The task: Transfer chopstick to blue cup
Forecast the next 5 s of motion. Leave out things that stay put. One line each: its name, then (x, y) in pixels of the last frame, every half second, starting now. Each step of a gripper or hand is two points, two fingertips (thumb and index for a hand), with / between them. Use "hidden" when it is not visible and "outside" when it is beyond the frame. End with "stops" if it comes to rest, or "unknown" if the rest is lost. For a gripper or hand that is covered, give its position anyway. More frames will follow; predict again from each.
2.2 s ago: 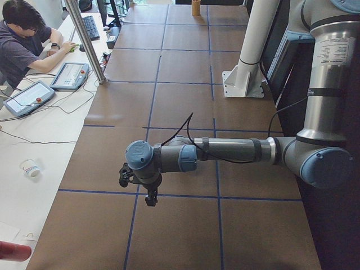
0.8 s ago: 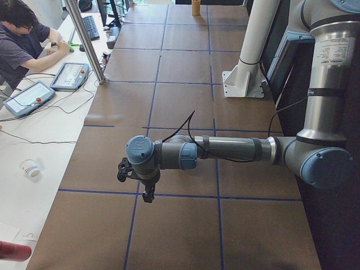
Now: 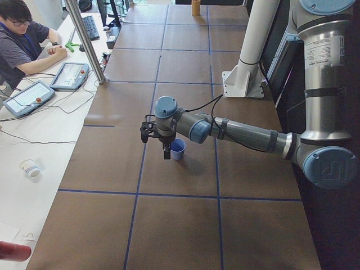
blue cup: (178, 149) (178, 149) (178, 149) (178, 150) (178, 148) (177, 130) (175, 104) (174, 77) (175, 74) stops
robot's left gripper: (168, 157)/(168, 140) (175, 157)/(174, 141) (180, 159)/(179, 145) (181, 160)/(181, 147) (180, 155)/(179, 154) (177, 135)/(177, 134) (175, 96)/(175, 95) (177, 78)/(177, 77) (177, 77)/(177, 77) (179, 78)/(179, 77) (180, 80)/(179, 76)

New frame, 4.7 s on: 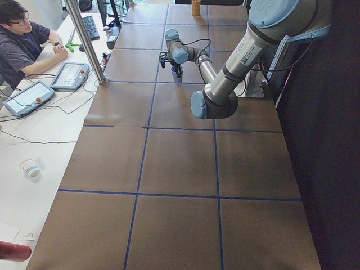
hand on the left: (61, 48)/(62, 48) (61, 48)/(62, 47) (61, 48)/(62, 47) (61, 48)/(62, 47) (61, 48)/(62, 47) (61, 47)/(63, 46) (51, 40)/(55, 38) (39, 30)/(44, 28) (27, 20)/(33, 19) (27, 22)/(30, 19) (28, 25)/(27, 20)
hand on the right: (55, 48)/(55, 53) (55, 48)/(55, 53) (55, 48)/(55, 53) (55, 48)/(56, 53) (50, 44)/(54, 50) (51, 42)/(54, 47) (47, 34)/(49, 35) (41, 23)/(41, 20) (36, 12)/(33, 6) (38, 21)/(35, 14) (39, 28)/(37, 22)
robot's left gripper: (179, 78)/(179, 77) (180, 81)/(178, 75) (178, 77)/(176, 67) (181, 73)/(177, 62) (171, 79)/(168, 68) (169, 79)/(166, 68) (170, 78)/(166, 67) (170, 76)/(167, 65) stops
robot's right gripper: (182, 2)/outside (181, 1)/outside outside outside outside outside outside stops

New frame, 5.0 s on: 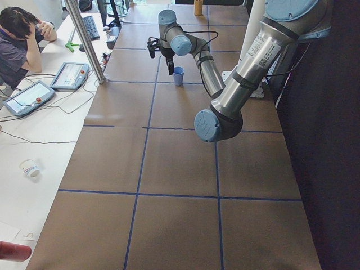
pink chopstick: hidden hidden hidden hidden hidden hidden (162, 17) (165, 34) (168, 51) hidden hidden
hand on the left: (28, 25)/(27, 20) (27, 24)/(28, 20) (27, 24)/(30, 20) (26, 23)/(31, 20) (27, 26)/(32, 22) (28, 28)/(33, 24) (29, 30)/(33, 26) (31, 31)/(32, 25) (33, 31)/(31, 24) (32, 29)/(32, 23) (31, 27)/(33, 22)
hand on the right: (39, 28)/(37, 22) (38, 26)/(35, 20) (36, 24)/(32, 18) (34, 22)/(30, 16) (37, 23)/(32, 18) (40, 25)/(35, 19) (43, 27)/(37, 22) (43, 30)/(38, 25) (44, 34)/(39, 28) (43, 29)/(36, 22) (41, 24)/(33, 16)
robot's left gripper: (171, 75)/(168, 63) (171, 74)/(168, 63) (171, 75)/(168, 63) (171, 75)/(168, 63) (169, 79)/(167, 67) (162, 86)/(161, 74) (156, 96)/(157, 84) (155, 104)/(157, 92) (156, 108)/(157, 95) stops
robot's right gripper: outside outside outside outside outside outside (152, 16)/(152, 16) (157, 34)/(157, 34) (165, 47)/(165, 46) (170, 52)/(170, 52) (171, 55)/(171, 51)

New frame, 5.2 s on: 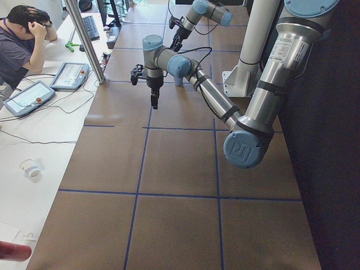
hand on the left: (30, 26)/(34, 22) (33, 26)/(37, 22) (35, 26)/(40, 23) (38, 26)/(43, 23) (42, 28)/(46, 24) (46, 30)/(49, 25) (46, 31)/(50, 25) (43, 30)/(47, 24) (40, 28)/(44, 23) (34, 27)/(39, 22) (28, 25)/(33, 20)
hand on the right: (40, 22)/(31, 13) (43, 25)/(36, 17) (46, 27)/(41, 21) (49, 30)/(47, 25) (49, 31)/(46, 26) (48, 32)/(45, 27) (47, 31)/(44, 26) (46, 28)/(43, 21) (45, 24)/(41, 17) (43, 23)/(38, 16) (40, 22)/(36, 15)
robot's left gripper: (156, 109)/(158, 96) (153, 114)/(156, 101) (148, 133)/(153, 119) (141, 161)/(148, 144) (145, 176)/(151, 158) (155, 189)/(159, 170) (157, 194)/(160, 174) (159, 199)/(161, 179) (155, 205)/(158, 185) stops
robot's right gripper: (172, 55)/(171, 49) (169, 43)/(169, 36) (164, 23)/(162, 16) (165, 10)/(163, 4) (171, 9)/(168, 5) (175, 11)/(173, 7) (174, 8)/(175, 4) (174, 6)/(175, 2) (175, 6)/(176, 2) stops

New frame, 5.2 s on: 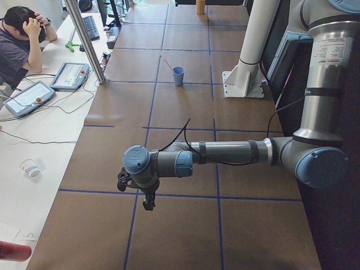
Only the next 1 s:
hand on the left: (25, 25)/(30, 19) (20, 25)/(23, 20) (15, 26)/(16, 21)
hand on the right: (39, 22)/(34, 15) (35, 17)/(31, 10) (31, 12)/(27, 6)

